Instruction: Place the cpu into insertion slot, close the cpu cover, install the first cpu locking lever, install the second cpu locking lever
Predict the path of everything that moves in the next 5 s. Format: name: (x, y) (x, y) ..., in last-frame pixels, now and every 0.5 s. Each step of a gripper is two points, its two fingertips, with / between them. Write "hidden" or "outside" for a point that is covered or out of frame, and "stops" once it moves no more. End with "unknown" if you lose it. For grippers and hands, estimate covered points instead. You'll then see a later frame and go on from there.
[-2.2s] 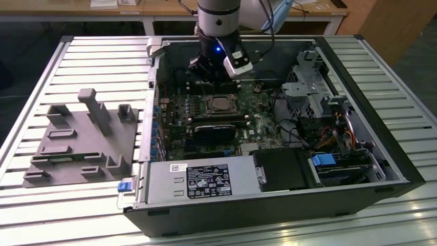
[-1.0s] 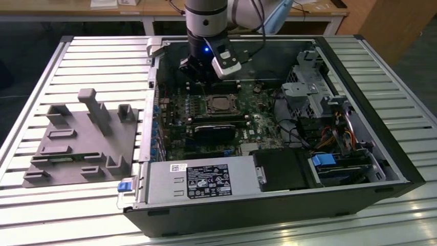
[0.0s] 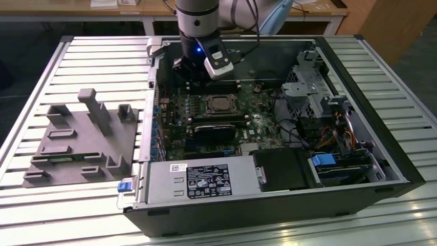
metal cpu locking lever: (202, 87) (202, 87) (202, 87) (202, 87) (202, 87) (202, 87) (203, 86) (204, 86) (205, 86) (208, 87) (212, 88)
gripper: (205, 91)/(204, 91) (202, 91)/(202, 91) (200, 89)/(199, 89) (198, 86)/(197, 86) (197, 83)/(197, 83) (196, 80)/(196, 80) (196, 78)/(195, 78) (198, 78)/(198, 78) (203, 78)/(202, 78) (208, 78)/(208, 78) (212, 78)/(212, 78)

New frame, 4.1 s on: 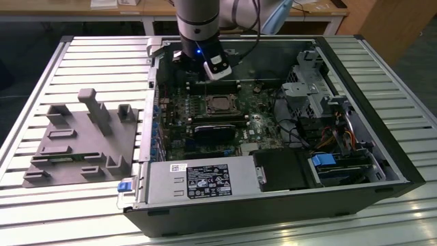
metal cpu locking lever: (206, 85) (209, 87) (212, 88) (216, 90) stops
gripper: (204, 78)/(204, 78) (209, 78)/(209, 78) (212, 78)/(212, 78) (213, 78)/(212, 78) (214, 78)/(214, 78) (217, 78)/(217, 78) (220, 78)/(220, 78) (220, 80)/(220, 80) stops

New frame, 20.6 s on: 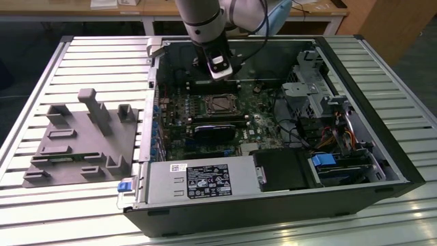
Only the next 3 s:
gripper: (225, 84)/(225, 84) (225, 84)/(225, 84) (224, 86)/(224, 86) (223, 87)/(223, 87) (222, 89)/(222, 89) stops

